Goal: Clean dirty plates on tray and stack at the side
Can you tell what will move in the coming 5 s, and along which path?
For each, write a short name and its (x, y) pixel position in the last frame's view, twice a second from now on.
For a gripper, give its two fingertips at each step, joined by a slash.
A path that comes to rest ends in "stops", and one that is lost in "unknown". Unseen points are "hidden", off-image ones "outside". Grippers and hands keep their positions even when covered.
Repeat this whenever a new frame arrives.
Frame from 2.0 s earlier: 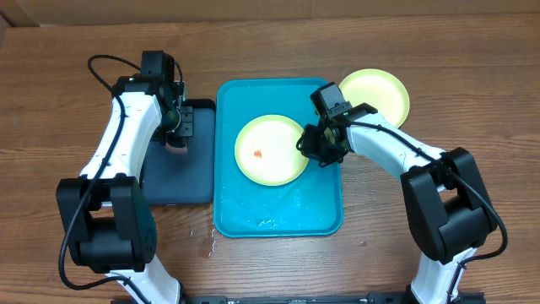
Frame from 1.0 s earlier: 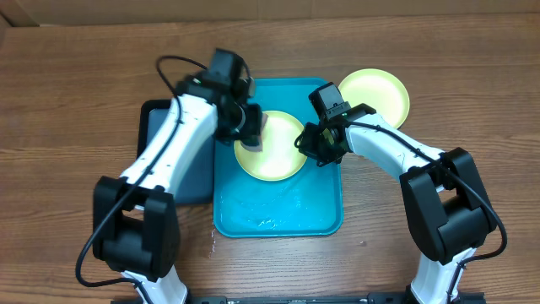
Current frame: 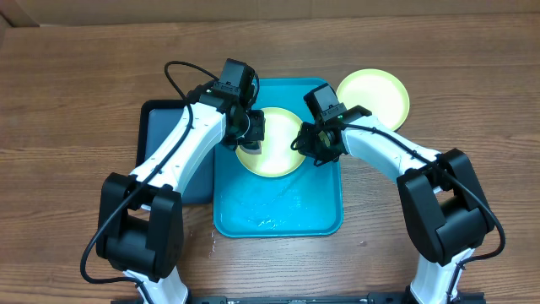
pink and dark green sponge: (252, 138) (252, 138) (251, 139) (251, 139) (251, 139) (251, 139) (250, 140) (251, 140) (257, 132) (263, 125) (260, 132)
robot's left gripper: (252, 136)/(252, 136) (250, 140)/(250, 140) (250, 139)/(250, 139) (251, 138)/(251, 138) (250, 138)/(250, 138) (250, 138)/(250, 138) (250, 137)/(250, 137) (249, 142)/(249, 142) (251, 145)/(251, 145) (272, 140)/(272, 140) (259, 130)/(259, 130)

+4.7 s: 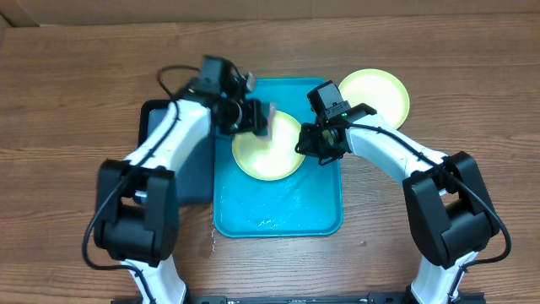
yellow-green plate: (268, 145) (269, 145) (274, 144) (267, 146) (261, 148) (259, 150) stops
pink and dark green sponge: (266, 122) (256, 139) (259, 146) (265, 137) (255, 142) (253, 147) (254, 152) (255, 156) (256, 146) (251, 157) (255, 146)
robot's left gripper: (263, 120)/(264, 120) (256, 145)/(256, 145) (260, 148)/(260, 148) (272, 143)/(272, 143) (253, 139)/(253, 139) (252, 146)/(252, 146) (244, 148)/(245, 148) (259, 158)/(259, 158) (256, 146)/(256, 146) (248, 158)/(248, 158) (261, 152)/(261, 152)
robot's right gripper: (307, 150)/(307, 150) (307, 150)/(307, 150) (310, 149)/(310, 149) (306, 150)/(306, 150) (300, 152)/(300, 152) (296, 156)/(296, 156) stops

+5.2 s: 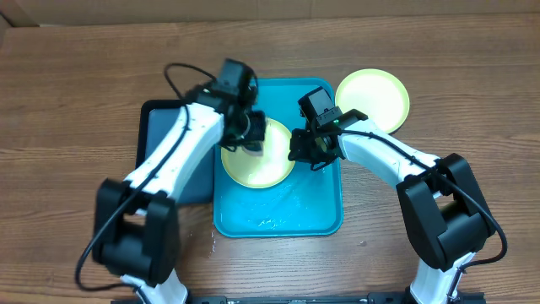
yellow-green plate: (257, 153) (257, 153) (256, 153) (253, 153) (253, 153) (255, 156) (250, 135) (224, 127) (185, 128) (159, 121) (154, 103)
pink and dark green sponge: (256, 138) (201, 147) (177, 147) (170, 155) (169, 162) stops
robot's left gripper: (253, 136)/(253, 136) (183, 146)/(184, 146) (179, 144)/(180, 144) (169, 160)/(169, 159) (168, 167)/(168, 166) stops
robot's right gripper: (297, 155)/(297, 155) (295, 155)/(299, 155) (294, 155)/(299, 156) (289, 158)/(293, 159) (291, 156)/(296, 157) (293, 158)/(293, 158) (302, 145)/(302, 145) (248, 131)/(248, 131) (208, 134)/(208, 134) (196, 99)/(196, 99) (190, 73)/(190, 73)

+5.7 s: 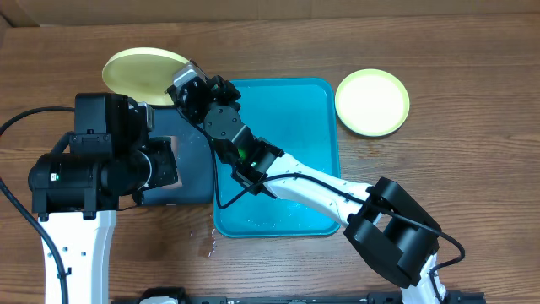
yellow-green plate: (147, 77) (148, 80) (149, 84) (170, 127) (238, 99) (319, 95) (359, 93) (355, 93) (337, 104) (328, 109) (328, 109)
pink and dark green sponge: (169, 163) (169, 163) (169, 163) (169, 158) (163, 142) (162, 140) (166, 146) stops
robot's left gripper: (167, 165)/(168, 165) (167, 165)/(168, 165) (167, 165)/(168, 165) (167, 160)/(167, 160) (159, 145)/(160, 145) (159, 137)/(160, 137) (169, 145)/(169, 145) (156, 145)/(179, 142) (168, 113)/(205, 108) stops
robot's right gripper: (195, 65)/(196, 65) (197, 68)/(197, 68) (200, 75)/(200, 75) (212, 115)/(212, 115) (280, 96)/(281, 96) (369, 108)/(369, 108) (398, 107)/(398, 108) (395, 94)/(401, 98) (390, 88)/(404, 96) (357, 99)/(379, 105) (360, 111)/(379, 115)

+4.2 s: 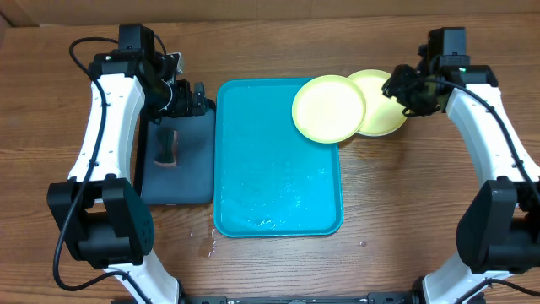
yellow-green plate: (329, 109) (328, 109) (327, 109) (327, 109) (328, 110) (330, 109) (366, 91) (373, 95) (372, 102) stops
robot's right gripper: (382, 89)/(401, 99) (356, 106)/(379, 111) (362, 110)/(375, 113) (365, 111)/(371, 113) (365, 114)/(369, 114) (365, 115)/(366, 115) (406, 99)/(406, 99) (411, 103)/(412, 103) (397, 109)/(423, 121) (390, 139)/(427, 156) (390, 120)/(426, 137)

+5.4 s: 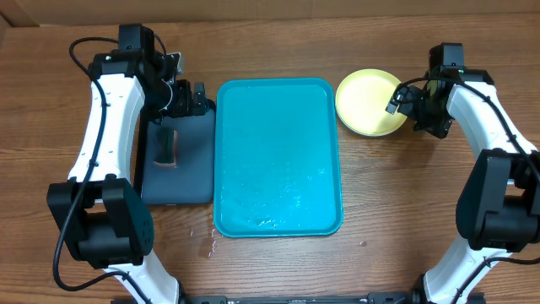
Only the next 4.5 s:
robot's right gripper: (391, 111)/(425, 128) (393, 106)/(428, 123) (417, 73)/(457, 93) (459, 73)/(508, 94) (506, 152)/outside (502, 224)/outside (457, 197)/(509, 192) (433, 167)/(482, 156) (400, 166)/(440, 161) (383, 176)/(428, 165)

